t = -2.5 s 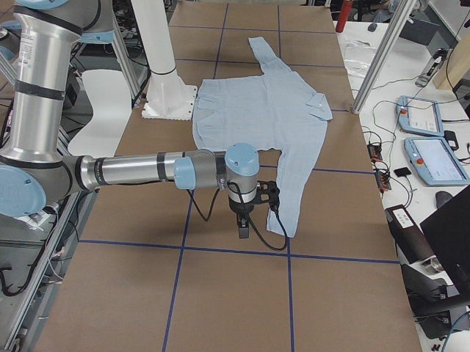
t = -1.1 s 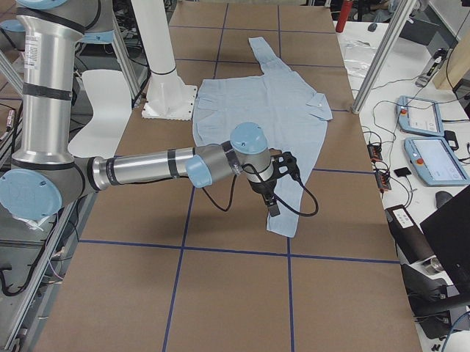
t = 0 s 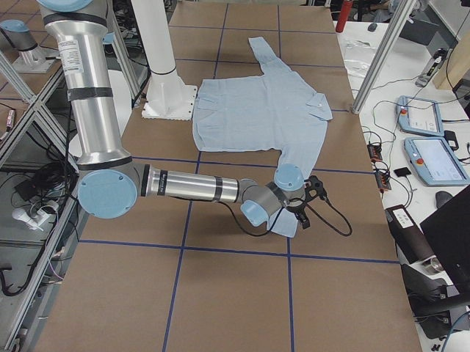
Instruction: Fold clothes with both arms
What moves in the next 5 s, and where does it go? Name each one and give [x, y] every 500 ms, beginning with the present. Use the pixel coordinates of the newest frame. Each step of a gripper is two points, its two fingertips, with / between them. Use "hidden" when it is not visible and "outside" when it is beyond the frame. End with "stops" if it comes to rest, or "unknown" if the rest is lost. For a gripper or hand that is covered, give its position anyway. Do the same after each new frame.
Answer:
light blue shirt: [266, 123] [266, 123] [266, 123] [266, 123] [266, 122] [266, 121] [265, 119] [264, 115] [262, 112] stops
robot's right gripper: [292, 205]/[303, 224] [290, 213]/[300, 232] [287, 222]/[296, 239] [287, 225]/[295, 240] [288, 228]/[294, 238] [293, 229]/[293, 229] [306, 202]/[306, 202] [312, 157]/[312, 157] [309, 112]/[309, 112] [309, 82]/[309, 83] [297, 76]/[297, 76]

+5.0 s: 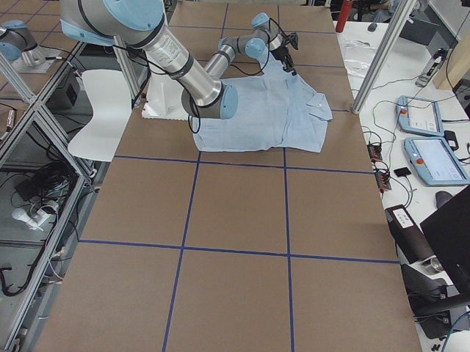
robot's left gripper: outside outside outside outside outside [273, 11]/[267, 16] [265, 22]/[259, 26] [258, 30]/[254, 35] [255, 34]/[251, 39] [253, 37]/[250, 41] [251, 38]/[248, 41]
robot's right gripper: [296, 75]/[296, 75] [292, 69]/[292, 69] [296, 58]/[295, 63] [304, 58]/[303, 69] [314, 78]/[316, 91] [314, 109]/[322, 125] [305, 122]/[314, 140] [304, 123]/[313, 141] [304, 123]/[313, 142] stops

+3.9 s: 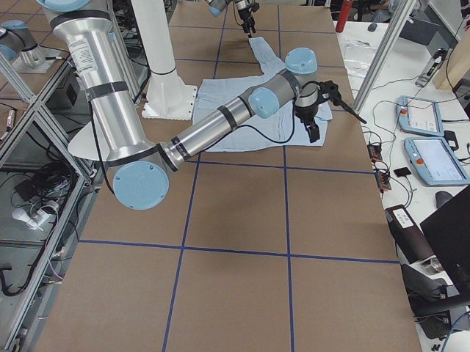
robot's left gripper: [255, 33]/[251, 38] [253, 36]/[250, 40] [252, 38]/[249, 41] [250, 38]/[247, 41] [249, 39]/[249, 39] [249, 39]/[249, 39] [259, 38]/[259, 38] [274, 47]/[274, 47] [284, 66]/[284, 66] [288, 83]/[288, 83] [288, 95]/[288, 95]

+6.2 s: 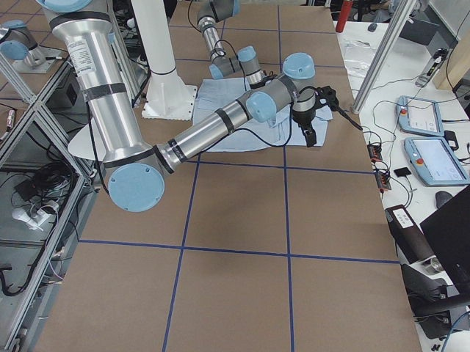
robot's left gripper: [270, 117]/[270, 119] [270, 109]/[267, 115] [264, 84]/[259, 91] [251, 63]/[245, 69] [231, 66]/[228, 72] [212, 73]/[210, 79] [206, 77]/[205, 81] stops
robot's right gripper: [302, 127]/[310, 146] [300, 122]/[307, 140] [289, 114]/[292, 132] [255, 116]/[255, 132] [231, 123]/[230, 139] [225, 124]/[224, 140] stops

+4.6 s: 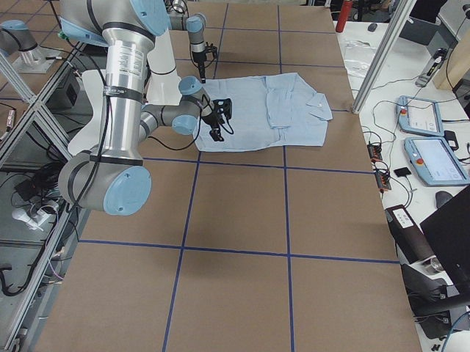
light blue shirt: [260, 114] [260, 114] [260, 114] [260, 114] [260, 114] [260, 114] [260, 114] [260, 114] [259, 110] [258, 106] [259, 104]
robot's left gripper: [205, 80]/[205, 84] [205, 80]/[205, 84] [206, 82]/[206, 82] [206, 82]/[206, 82] [206, 82]/[206, 82] [206, 82]/[206, 82] [206, 82]/[206, 82] [206, 81]/[206, 81] [206, 81]/[206, 81] [205, 71]/[205, 71] [200, 45]/[200, 45]
robot's right gripper: [224, 124]/[223, 140] [224, 124]/[223, 140] [224, 124]/[223, 140] [221, 130]/[218, 146] [212, 138]/[208, 152] [210, 143]/[207, 152] [209, 144]/[207, 152] [207, 145]/[206, 151] [205, 150]/[205, 150] [202, 135]/[202, 135] [196, 109]/[196, 109]

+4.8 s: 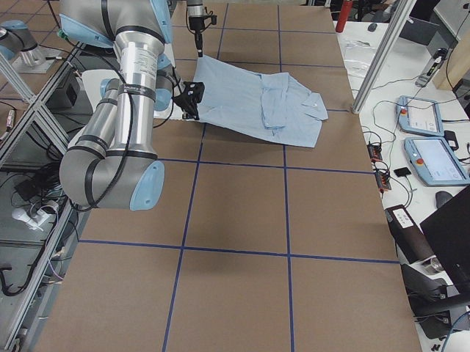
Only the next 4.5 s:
light blue shirt: [258, 103] [260, 105] [262, 107] [267, 108] [271, 109] [274, 109] stops
robot's left gripper: [202, 59]/[202, 59] [203, 39]/[203, 39] [227, 52]/[227, 52] [255, 55]/[255, 55] [277, 60]/[277, 60] [287, 70]/[287, 70] [293, 66]/[293, 66] [291, 64]/[290, 68] [276, 62]/[274, 68] [256, 71]/[254, 77]
robot's right gripper: [199, 120]/[199, 121] [197, 104]/[197, 104] [223, 97]/[223, 97] [262, 94]/[262, 94] [290, 108]/[290, 108] [300, 129]/[300, 129] [302, 133]/[302, 134] [303, 128]/[303, 133] [303, 121]/[304, 134] [303, 121]/[303, 134]

